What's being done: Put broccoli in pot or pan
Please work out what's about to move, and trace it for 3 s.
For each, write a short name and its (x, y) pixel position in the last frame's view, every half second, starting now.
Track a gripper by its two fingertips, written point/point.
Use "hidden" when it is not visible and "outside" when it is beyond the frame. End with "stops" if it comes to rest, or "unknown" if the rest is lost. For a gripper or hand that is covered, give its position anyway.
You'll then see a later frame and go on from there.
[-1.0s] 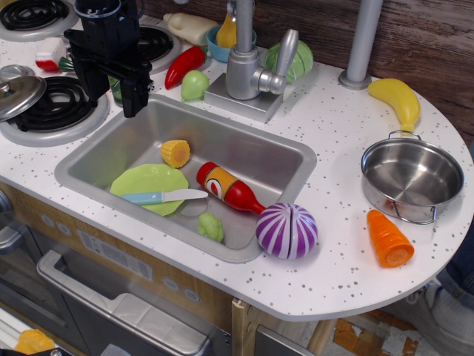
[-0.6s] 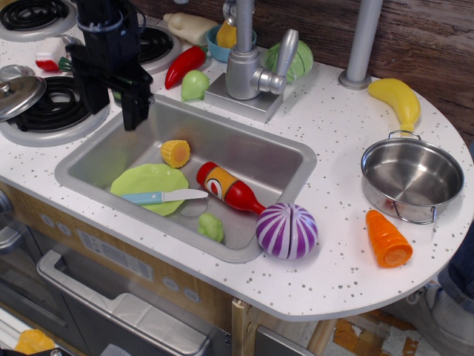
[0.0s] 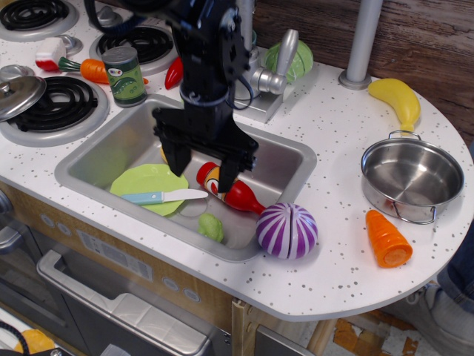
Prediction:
green toy broccoli: (210, 228) (210, 228) (209, 228) (213, 207) (274, 184) (350, 161) (395, 148)
black robot gripper: (178, 175)/(224, 192) (186, 216)/(227, 230) (187, 228)/(224, 242) (195, 209)/(230, 223) (255, 186)/(292, 202) (328, 163)/(368, 181) (372, 149)/(413, 168)

